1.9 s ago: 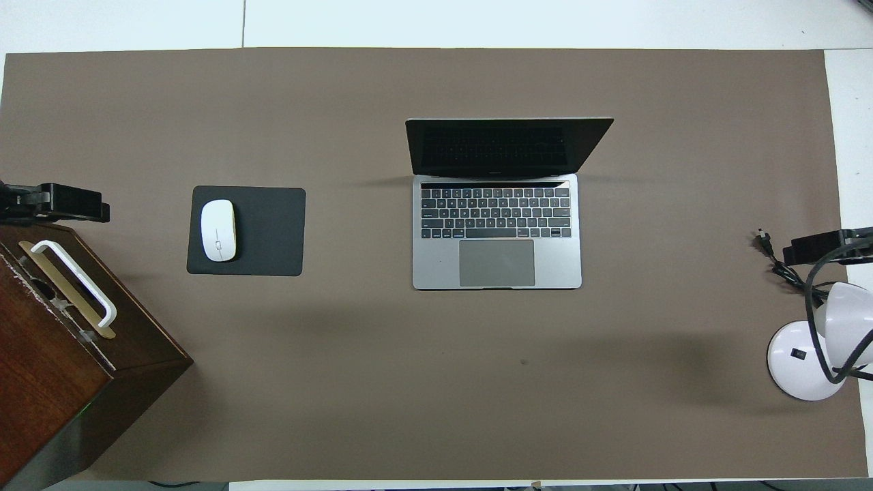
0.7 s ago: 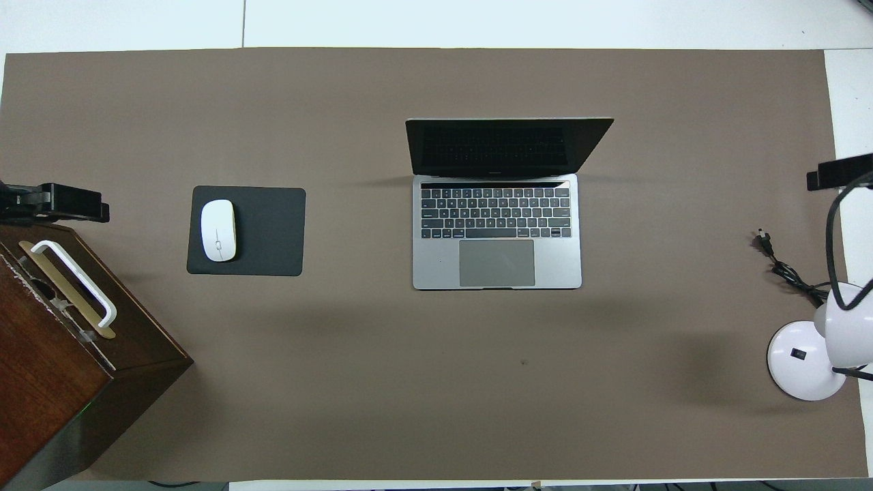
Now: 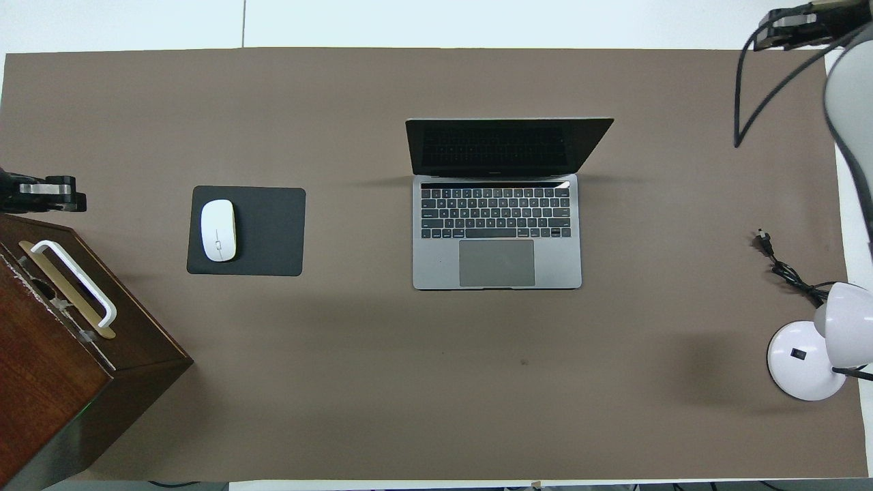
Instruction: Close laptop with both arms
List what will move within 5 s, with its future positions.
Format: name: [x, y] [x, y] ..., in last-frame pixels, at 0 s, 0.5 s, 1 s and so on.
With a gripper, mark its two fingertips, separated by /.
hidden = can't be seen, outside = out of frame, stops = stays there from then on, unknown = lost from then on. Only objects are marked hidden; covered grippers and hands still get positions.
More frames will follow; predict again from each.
silver laptop: [502, 203] [502, 203] [502, 203] [502, 203] [502, 203] [502, 203] [502, 203] [502, 205] [502, 208] [501, 221] [500, 227]
robot's left gripper: [75, 201]/[74, 201] [127, 171]/[126, 171] [226, 166]/[225, 166] [353, 207]/[353, 207] [418, 233]/[418, 233] [434, 242]/[433, 242] [430, 251]/[430, 251] [426, 265]/[426, 265] stops
robot's right gripper: [789, 39]/[758, 40] [665, 14]/[665, 14] [552, 36]/[552, 36] [510, 64]/[509, 64] [535, 94]/[534, 94] [532, 107]/[532, 107] [534, 111]/[534, 111] [532, 119]/[531, 119] [533, 125]/[532, 125] [535, 155]/[534, 155] [546, 191]/[545, 191]

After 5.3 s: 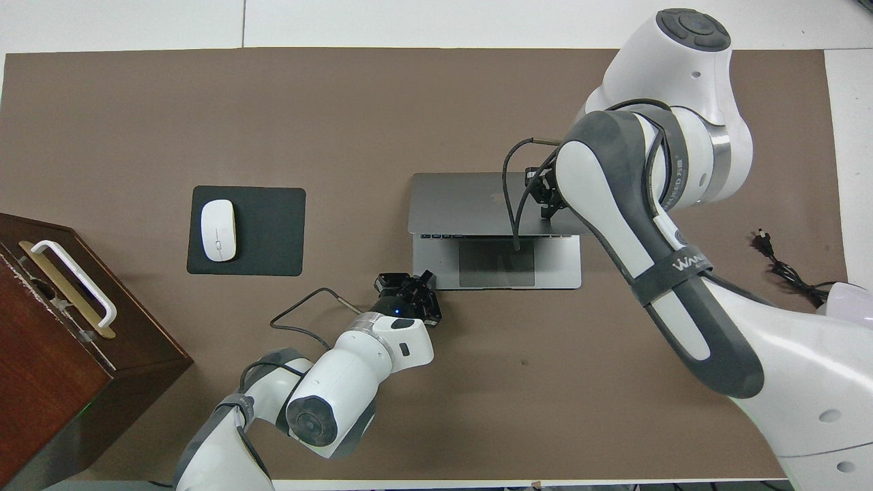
robot's left gripper: [428, 272]/[428, 272] [428, 272]/[428, 272] [428, 272]/[428, 272] [428, 272]/[428, 272] [428, 272]/[428, 272] [428, 272]/[428, 272] [428, 272]/[428, 272] [427, 273]/[427, 273] [417, 282]/[417, 282] [375, 301]/[374, 301] [302, 304]/[301, 304]
robot's right gripper: [546, 211]/[545, 211] [549, 231]/[549, 231] [551, 252]/[550, 252] [545, 271]/[545, 271] [544, 281]/[543, 281] [545, 283]/[544, 283] [551, 252]/[550, 252] [588, 151]/[587, 151] [717, 126]/[701, 125] [835, 150]/[773, 149] outside/[802, 184]

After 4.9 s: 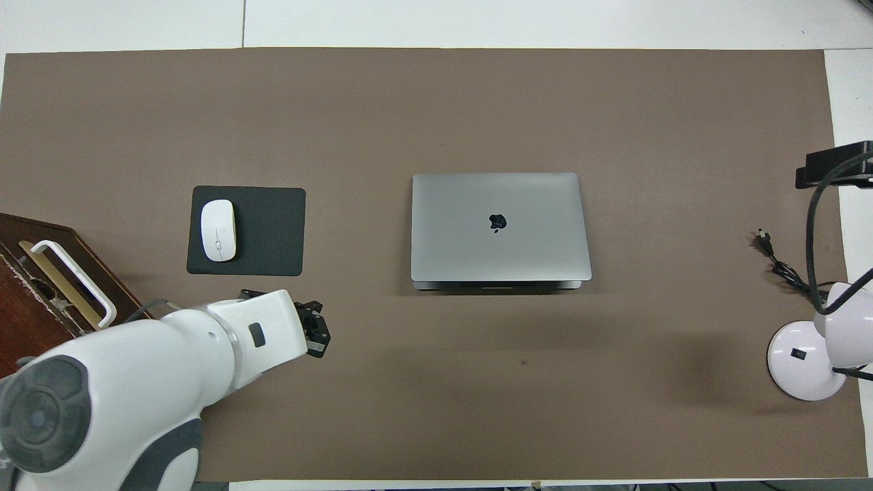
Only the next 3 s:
robot's left gripper: [314, 306]/[314, 306] [199, 283]/[170, 277] [105, 251]/[33, 250] [42, 206]/outside [78, 188]/[2, 189] [81, 185]/[7, 187] [81, 193]/[7, 195]
robot's right gripper: outside/[804, 179] [867, 196]/[783, 193] [859, 194]/[776, 193] [853, 196]/[770, 196] outside/[795, 201] stops

